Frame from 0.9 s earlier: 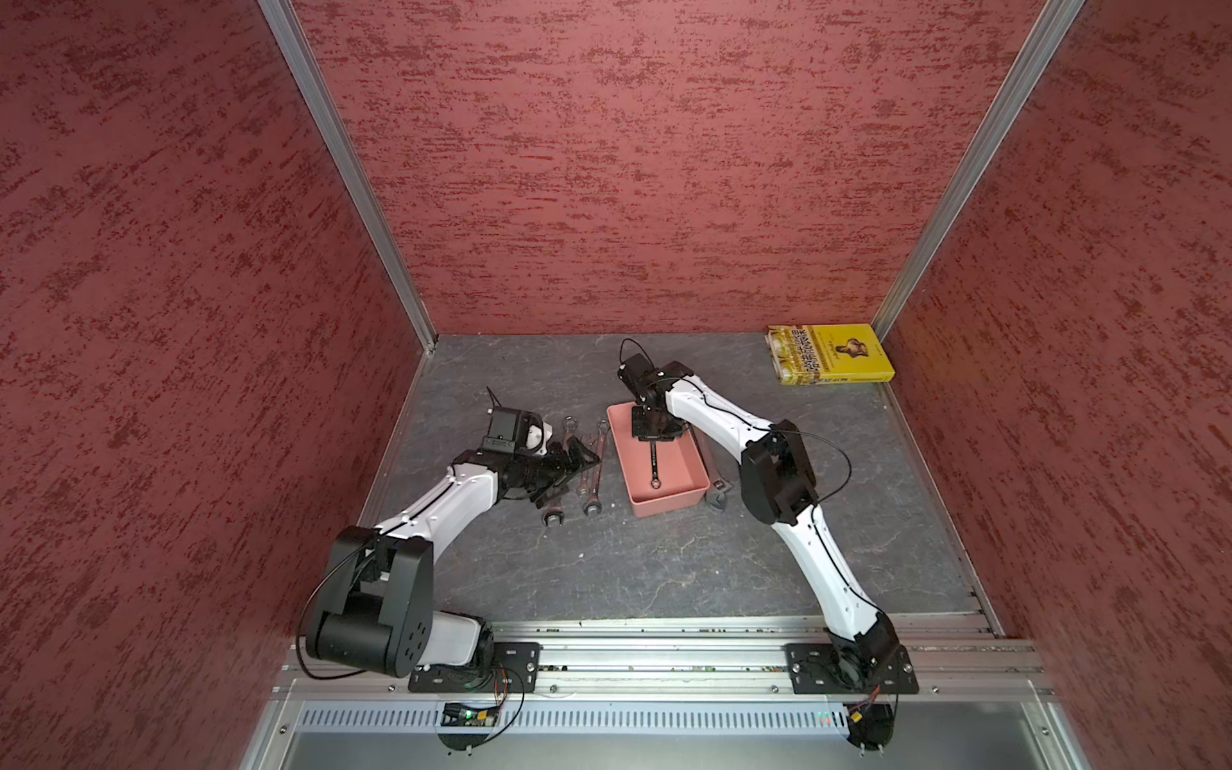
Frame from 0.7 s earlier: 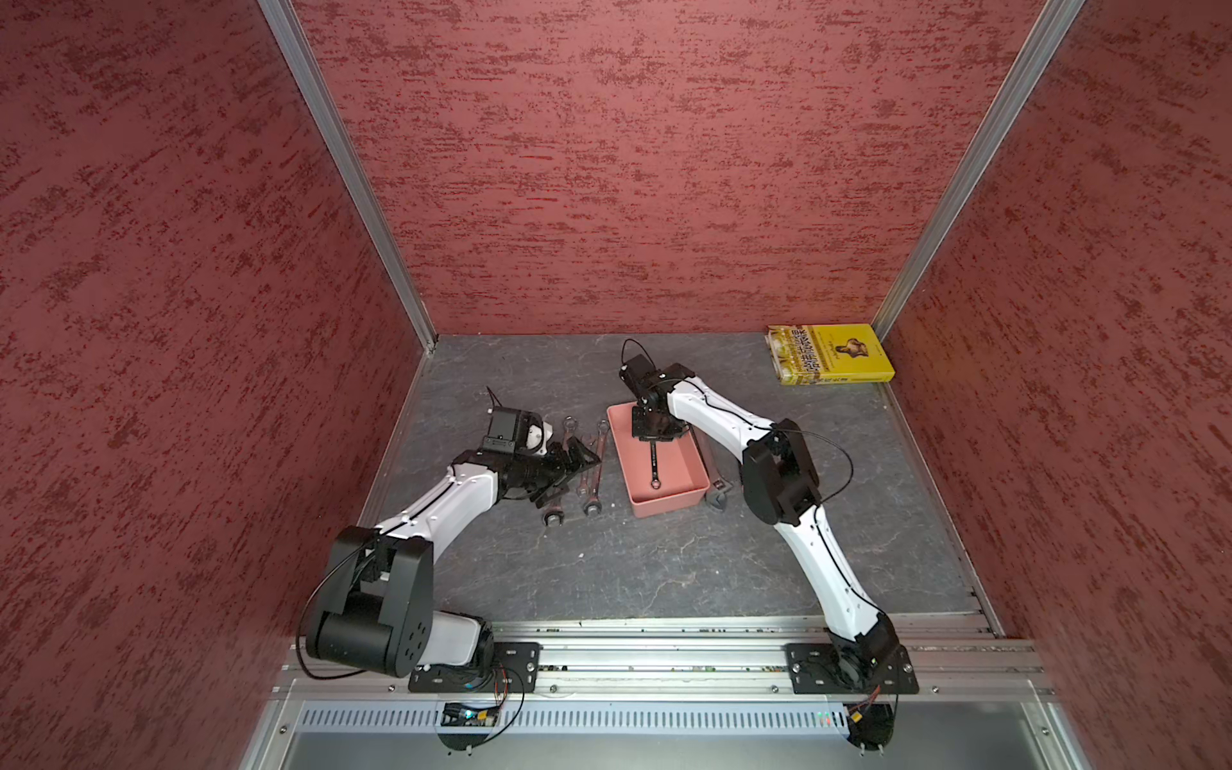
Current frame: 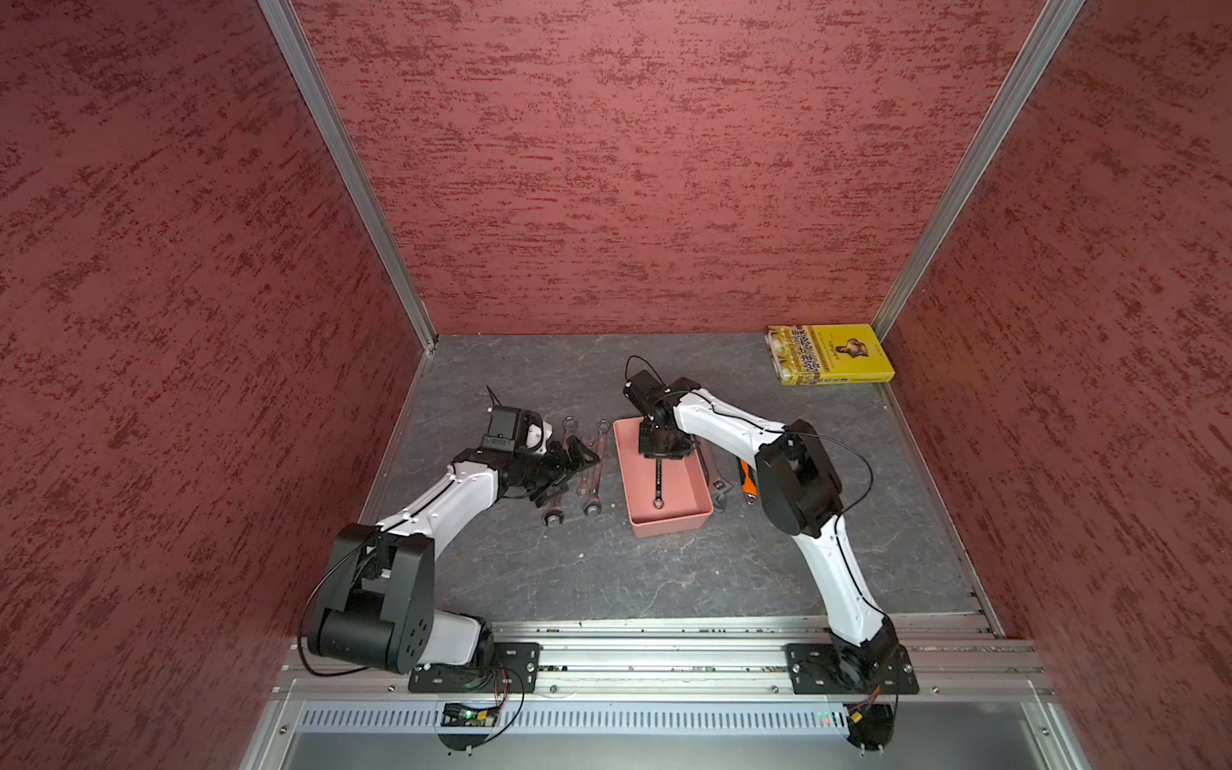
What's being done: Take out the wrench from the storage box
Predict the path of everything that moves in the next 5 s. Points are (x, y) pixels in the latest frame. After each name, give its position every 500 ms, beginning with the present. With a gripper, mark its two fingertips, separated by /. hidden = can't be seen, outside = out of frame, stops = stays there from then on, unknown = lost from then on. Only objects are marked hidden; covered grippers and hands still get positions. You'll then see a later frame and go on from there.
small metal wrench: (658, 481) (658, 481) (658, 481) (658, 481) (657, 481) (656, 483) (658, 477) (714, 475) (738, 481) stops
robot's left gripper: (568, 487)/(598, 460) (569, 487)/(599, 460) (568, 486)/(597, 459) (567, 486)/(597, 459) (567, 486)/(597, 459) (566, 492)/(596, 465) (568, 492)/(597, 464) (579, 482)/(609, 455) (596, 468)/(626, 444) (594, 469)/(626, 444) (565, 460)/(598, 435)
robot's right gripper: (655, 453)/(670, 454) (656, 466)/(670, 467) (654, 466)/(663, 467) (654, 470)/(667, 472) (653, 479)/(664, 480) (654, 478)/(659, 479) (656, 473)/(661, 473) (687, 453)/(692, 454) (769, 469)/(769, 469) (738, 459)/(748, 461) (739, 441)/(757, 445)

